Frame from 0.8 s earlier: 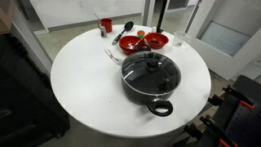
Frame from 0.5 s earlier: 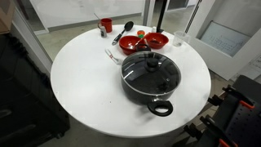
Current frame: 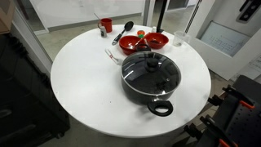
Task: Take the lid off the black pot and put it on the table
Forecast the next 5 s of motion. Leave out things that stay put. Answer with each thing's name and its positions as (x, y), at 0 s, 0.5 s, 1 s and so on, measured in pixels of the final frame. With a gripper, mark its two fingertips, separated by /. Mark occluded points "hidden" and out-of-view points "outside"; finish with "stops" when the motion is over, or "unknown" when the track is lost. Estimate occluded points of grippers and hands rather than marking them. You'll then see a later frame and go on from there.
glass lid with black knob: (151, 73) (151, 73) (151, 73) (151, 73) (151, 73) (151, 73) (154, 73) (158, 74) (161, 75) (172, 65) (187, 45)
gripper: (243, 11)/(239, 21) (215, 28)/(205, 39) (195, 42)/(184, 53) (175, 49)/(161, 59) (163, 49)/(148, 59) (159, 57)/(144, 67) (154, 61)/(145, 68) (153, 61)/(146, 66) (162, 62)/(154, 68) (174, 50)/(167, 55) (192, 30)/(184, 33)

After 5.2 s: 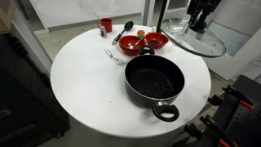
glass lid with black knob: (194, 38) (200, 36) (198, 43) (194, 53) (190, 58) (186, 61) (185, 63) (183, 65) stops
gripper: (199, 25)/(191, 27) (205, 25)/(197, 26) (202, 35)/(194, 36) (198, 46)/(191, 48) (193, 51)/(186, 53) (190, 54)/(183, 56) (187, 57)/(181, 59) (186, 58)/(180, 60) (187, 57)/(179, 60) (193, 49)/(182, 53) (212, 32)/(201, 37)

